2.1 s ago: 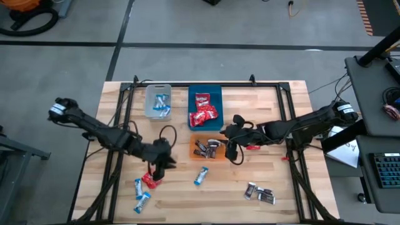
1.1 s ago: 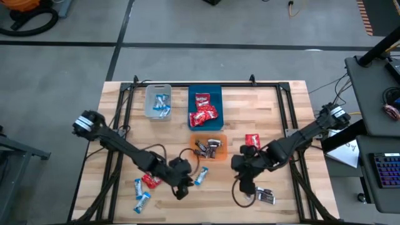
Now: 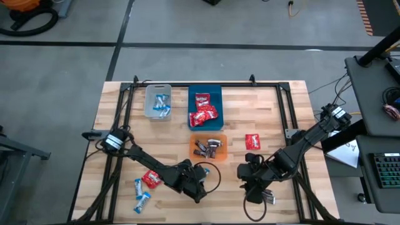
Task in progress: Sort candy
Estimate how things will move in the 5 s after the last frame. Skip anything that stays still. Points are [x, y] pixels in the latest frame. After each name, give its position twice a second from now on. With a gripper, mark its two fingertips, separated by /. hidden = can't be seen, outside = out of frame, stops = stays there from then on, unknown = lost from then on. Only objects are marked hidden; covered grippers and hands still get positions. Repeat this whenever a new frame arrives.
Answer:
blue candy bar: [202, 176] hidden [180, 144] [161, 104] hidden hidden hidden hidden hidden [155, 108] [155, 108]
robot's left gripper: [199, 175]/[202, 181] [195, 183]/[195, 184] [178, 143]/[178, 144] [158, 106]/[159, 106] [154, 101]/[155, 101] [154, 100]/[157, 102] [161, 101]/[164, 103] [168, 115]/[171, 118] [171, 126]/[174, 130] [172, 134]/[174, 137] [171, 145]/[173, 148]
robot's right gripper: [241, 187]/[241, 179] [240, 185]/[240, 177] [237, 180]/[237, 172] [234, 174]/[234, 166] [228, 161]/[229, 153] [228, 160]/[230, 153] [232, 161]/[233, 153] [232, 161]/[233, 153] [236, 159]/[238, 151] [243, 148]/[247, 142] [248, 144]/[252, 138]

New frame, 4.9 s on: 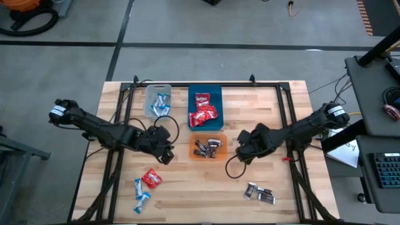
robot's right gripper: [246, 145]/[250, 139] [252, 141]/[256, 136] [256, 137]/[260, 131] [250, 140]/[254, 135] [251, 145]/[255, 141] [251, 140]/[251, 140] [249, 138]/[249, 138] [245, 134]/[248, 132] [245, 132]/[251, 128] [246, 134]/[250, 131] [248, 132]/[248, 132]

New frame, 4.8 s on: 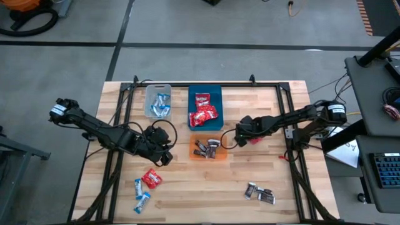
red candy packet: [254, 137] [256, 135] [257, 132] [255, 131] [256, 132] [256, 132] [257, 130] [258, 128] [259, 126] [258, 126] [254, 134]
robot's left gripper: [171, 142]/[173, 145] [171, 142]/[173, 145] [171, 142]/[173, 145] [171, 141]/[173, 144] [178, 135]/[179, 139] [178, 135]/[179, 139] [178, 135]/[179, 139] [177, 135]/[179, 139] [178, 135]/[179, 139] [180, 135]/[182, 139] [185, 137]/[187, 141]
robot's right gripper: [247, 133]/[248, 132] [247, 128]/[247, 128] [247, 121]/[247, 121] [252, 129]/[254, 127] [248, 130]/[255, 124] [249, 134]/[256, 126] [248, 134]/[252, 129] [250, 129]/[250, 129] [250, 123]/[250, 123] [260, 126]/[260, 126] [255, 131]/[255, 131]

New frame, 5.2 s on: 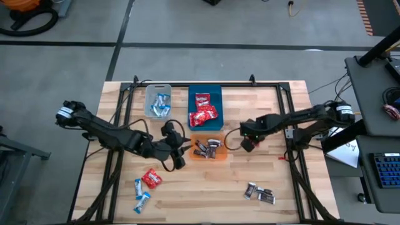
red candy packet: [252, 139] [252, 140] [247, 144] [238, 158] [235, 168] [235, 170] [235, 170] [228, 177] [226, 179] stops
robot's left gripper: [191, 140]/[192, 144] [214, 151]/[215, 154] [219, 156]/[220, 159] [218, 160]/[219, 163] [216, 172]/[215, 175] [220, 186]/[220, 190] [221, 186]/[221, 190] [222, 185]/[222, 189] [220, 184]/[220, 187] stops
robot's right gripper: [253, 139]/[253, 139] [252, 138]/[252, 138] [251, 142]/[251, 142] [242, 158]/[242, 158] [235, 171]/[235, 171] [240, 171]/[240, 171] [243, 162]/[243, 162] [236, 167]/[236, 167] [235, 174]/[235, 174] [236, 178]/[237, 177] [231, 178]/[236, 171]

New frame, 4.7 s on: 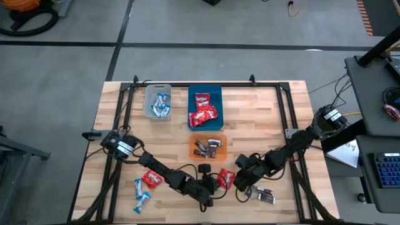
red candy packet: [226, 179] [225, 179] [224, 180] [220, 177] [212, 147] [206, 110] [206, 108] [205, 109] [205, 110] stops
robot's left gripper: [219, 182]/[220, 185] [219, 182]/[220, 185] [220, 183]/[220, 186] [211, 191]/[210, 195] [181, 173]/[181, 177] [160, 163]/[161, 167] [151, 175]/[153, 179] [143, 183]/[145, 186] [141, 190]/[143, 190] [137, 187]/[141, 188] [136, 186]/[143, 188]
robot's right gripper: [235, 178]/[237, 174] [226, 183]/[231, 175] [227, 178]/[227, 178] [224, 179]/[224, 179] [211, 147]/[211, 147] [208, 103]/[208, 103] [211, 106]/[211, 106] [209, 108]/[210, 105] [207, 114]/[208, 111] [208, 117]/[209, 114] [208, 117]/[209, 114]

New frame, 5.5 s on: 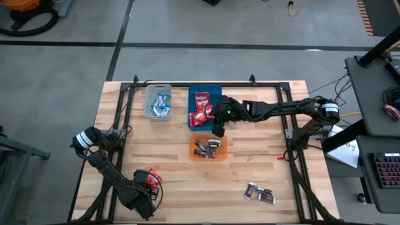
robot's left gripper: [138, 188]/[140, 188] [144, 184]/[144, 184] [167, 140]/[168, 141] [162, 99]/[162, 99] [154, 93]/[156, 94] [161, 96]/[165, 98] [175, 124]/[178, 128] [179, 136]/[182, 140] [180, 138]/[183, 142] stops
robot's right gripper: [208, 119]/[209, 115] [210, 119]/[211, 115] [214, 124]/[215, 121] [221, 132]/[222, 128] [222, 134]/[222, 130] [231, 139]/[233, 136] [250, 161]/[251, 158] [256, 182]/[256, 177] [250, 194]/[249, 187] [253, 191]/[252, 184] [248, 188]/[247, 185]

